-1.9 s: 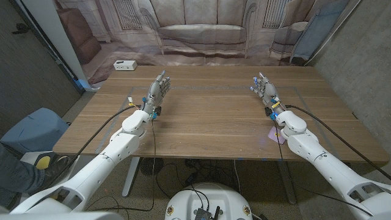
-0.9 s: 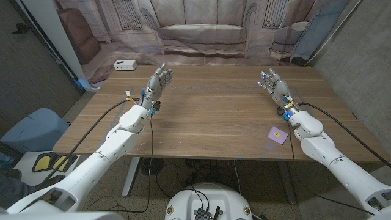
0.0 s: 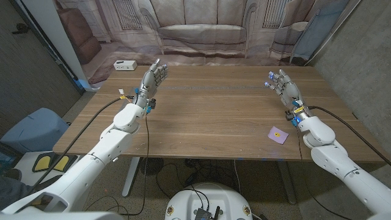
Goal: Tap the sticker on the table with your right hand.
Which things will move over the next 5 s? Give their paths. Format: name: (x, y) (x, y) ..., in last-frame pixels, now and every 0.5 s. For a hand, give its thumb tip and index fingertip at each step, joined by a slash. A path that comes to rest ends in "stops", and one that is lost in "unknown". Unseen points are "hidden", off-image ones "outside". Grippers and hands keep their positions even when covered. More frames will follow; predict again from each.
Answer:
left robot hand: (159, 59)/(166, 65) (159, 59)/(166, 65) (160, 59)/(167, 65) (164, 60)/(169, 66) (167, 59)/(172, 66) (169, 59)/(174, 65) (172, 59)/(177, 65) (174, 58)/(179, 64) stops
right robot hand: (280, 70)/(270, 73) (287, 74)/(277, 77) (294, 79)/(283, 81) (300, 83)/(288, 86) (306, 89)/(293, 91) (311, 94)/(297, 96) (314, 101)/(299, 101) (311, 106)/(300, 105) (308, 111)/(300, 109) (304, 115)/(300, 111) (299, 118)/(299, 111)

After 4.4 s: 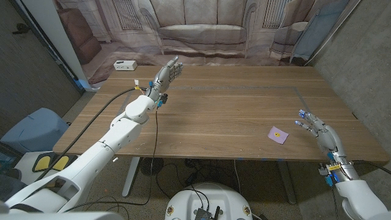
right robot hand: (305, 114)/(301, 111) (300, 117)/(299, 111) (295, 120)/(298, 111) (290, 123)/(296, 111) (282, 127)/(289, 111) (275, 132)/(283, 113) (271, 135)/(278, 115) (269, 136)/(275, 118) (269, 136)/(275, 122) (269, 137)/(275, 125) (269, 139)/(275, 127)

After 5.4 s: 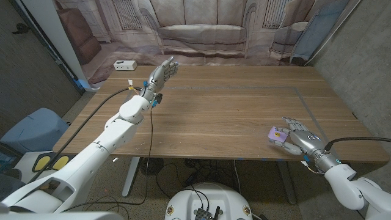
robot's right hand: (272, 132) (272, 134) (273, 135) (272, 136) (273, 138) (273, 140) (273, 142) (274, 142) (274, 140) (274, 137) (274, 134)

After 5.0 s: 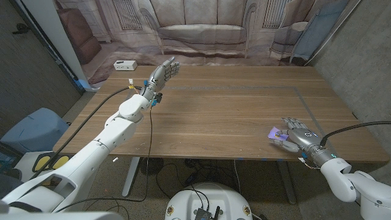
left robot hand: (173, 57)/(178, 63) (174, 57)/(179, 63) (175, 57)/(180, 63) (173, 57)/(179, 63) (172, 57)/(177, 62) (171, 56)/(177, 61) (171, 55)/(177, 61) (169, 55)/(175, 60) stops
right robot hand: (269, 140)/(276, 133) (268, 137)/(275, 130) (268, 138)/(276, 121) (269, 137)/(276, 117) (268, 132)/(276, 112) (265, 126)/(275, 107) (261, 120)/(272, 102) (259, 112)/(269, 96) (258, 105)/(267, 90) (256, 97)/(265, 84) (257, 90)/(264, 79)

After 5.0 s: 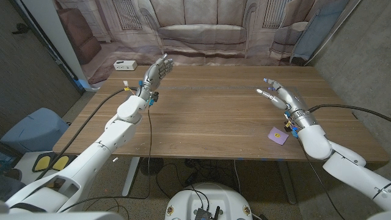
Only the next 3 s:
right robot hand: (257, 90)/(264, 79) (261, 82)/(265, 76) (262, 75)/(261, 74) (262, 69)/(258, 70) (260, 66)/(254, 68) (257, 66)/(250, 69) (255, 67)/(249, 70)

